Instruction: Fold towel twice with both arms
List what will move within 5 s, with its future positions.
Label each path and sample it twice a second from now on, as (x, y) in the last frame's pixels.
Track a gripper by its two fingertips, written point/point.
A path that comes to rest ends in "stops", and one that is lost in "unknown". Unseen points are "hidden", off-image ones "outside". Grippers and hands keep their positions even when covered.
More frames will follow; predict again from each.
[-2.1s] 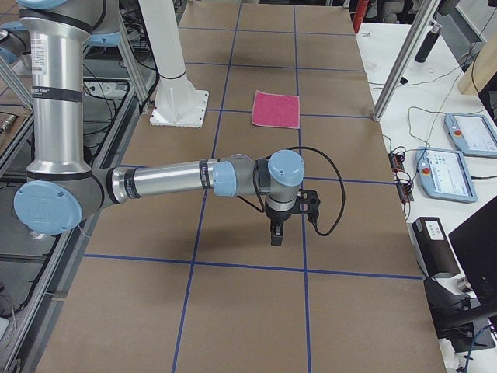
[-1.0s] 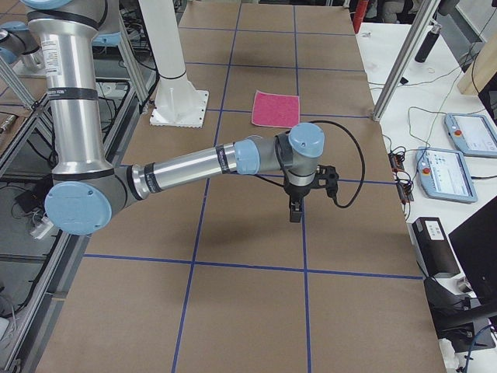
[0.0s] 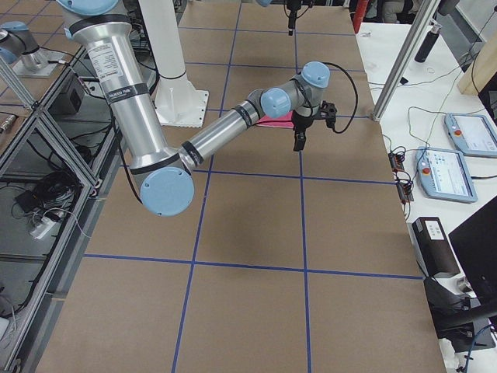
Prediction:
robot's left gripper: (291, 29)/(289, 35) (273, 59)/(272, 65) (263, 82)/(266, 88) (261, 89)/(263, 95) (260, 92)/(261, 96) (258, 93)/(259, 97) stops
robot's right gripper: (295, 130)/(296, 149) (283, 118)/(286, 136) (277, 116)/(279, 134) (274, 116)/(275, 134) (273, 115)/(275, 133) (273, 113)/(274, 131) (271, 112)/(271, 130) (267, 109)/(266, 125) (262, 109)/(259, 124) (258, 114)/(256, 128) (256, 114)/(254, 127)

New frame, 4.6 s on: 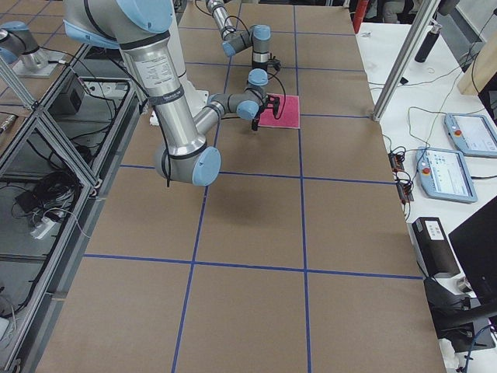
pink and gray towel: (276, 110) (276, 110) (276, 110) (276, 110) (277, 109) (278, 109) (280, 109) (283, 109) (286, 109) stops
robot's left gripper: (258, 96)/(258, 96) (258, 96)/(258, 96) (258, 96)/(258, 96) (258, 96)/(258, 96) (258, 96)/(258, 96) (258, 95)/(258, 95) (267, 91)/(267, 91) (274, 88)/(274, 88) (279, 90)/(279, 90) (283, 89)/(283, 89) (288, 90)/(288, 90)
robot's right gripper: (258, 115)/(255, 129) (256, 113)/(254, 126) (256, 113)/(254, 126) (255, 118)/(255, 123) (255, 120)/(255, 120) (255, 118)/(255, 118) (262, 115)/(262, 116) (271, 114)/(271, 114) (280, 111)/(280, 111) (286, 112)/(286, 112) (290, 111)/(290, 111)

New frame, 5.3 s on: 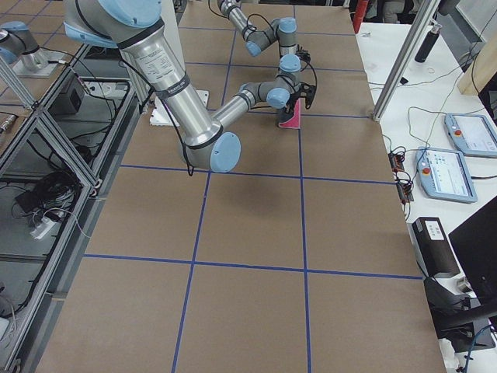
robot's left gripper: (289, 90)/(289, 90) (291, 90)/(291, 90) (291, 90)/(291, 90) (291, 90)/(291, 90) (289, 86)/(295, 91) (289, 85)/(295, 91) (289, 90)/(295, 95) (287, 94)/(294, 99) (292, 98)/(298, 103) (295, 99)/(302, 104) (304, 96)/(311, 101)
robot's right gripper: (292, 112)/(292, 112) (293, 115)/(293, 115) (293, 115)/(293, 115) (295, 115)/(294, 116) (298, 110)/(295, 119) (300, 106)/(294, 121) (305, 107)/(299, 122) (310, 111)/(304, 127) (313, 114)/(307, 130) (315, 118)/(309, 135) (313, 119)/(307, 136)

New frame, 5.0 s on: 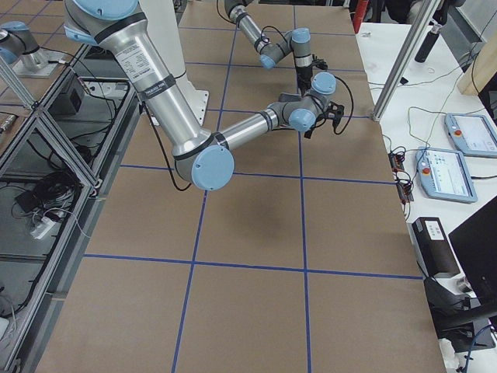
pink and gray towel: (291, 110) (291, 110) (291, 110) (291, 110) (291, 110) (291, 110) (285, 110) (274, 109) (263, 108) (258, 107) (257, 106)
robot's left gripper: (304, 96)/(311, 101) (312, 86)/(320, 91) (316, 78)/(323, 82) (316, 76)/(324, 80) stops
robot's right gripper: (313, 119)/(307, 136) (302, 113)/(294, 129) (291, 111)/(283, 125) (290, 113)/(282, 126) (287, 115)/(280, 128) (284, 120)/(280, 127) (281, 123)/(281, 123) (266, 114)/(266, 114) (244, 101)/(244, 101) (241, 93)/(241, 94) (248, 81)/(244, 94)

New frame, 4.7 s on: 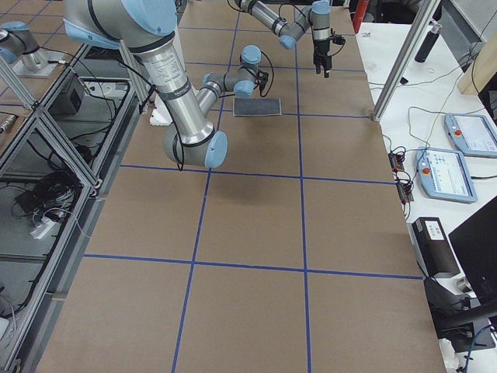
robot's left gripper: (318, 74)/(325, 77) (315, 73)/(323, 76) (301, 65)/(309, 68) (270, 70)/(279, 72) (238, 83)/(246, 87) (231, 91)/(238, 97) (232, 97)/(238, 101) (233, 98)/(238, 102) (234, 99)/(237, 102) (236, 98)/(236, 98) (252, 92)/(252, 92)
robot's right gripper: (243, 88)/(241, 93) (257, 80)/(251, 94) (278, 92)/(273, 109) (292, 111)/(289, 129) (296, 116)/(293, 133) stops

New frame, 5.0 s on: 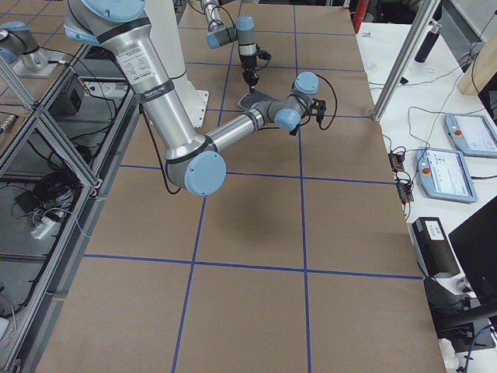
pink and gray towel: (260, 103) (266, 104) (273, 104) (278, 105) (279, 106) stops
robot's left gripper: (252, 92)/(252, 92) (275, 95)/(275, 95) (285, 96)/(286, 96) (288, 99)/(288, 99) (289, 100)/(291, 101) (288, 96)/(299, 98) (289, 100)/(300, 102) (290, 102)/(301, 104) (298, 95)/(309, 97) (310, 68)/(320, 71) (311, 29)/(315, 34)
robot's right gripper: (294, 115)/(292, 132) (294, 115)/(291, 133) (293, 116)/(290, 133) (292, 117)/(289, 134) (291, 118)/(288, 135) (290, 118)/(288, 135) (290, 119)/(288, 136) (290, 120)/(287, 137) (292, 119)/(289, 136) (302, 122)/(299, 139) (310, 147)/(311, 165)

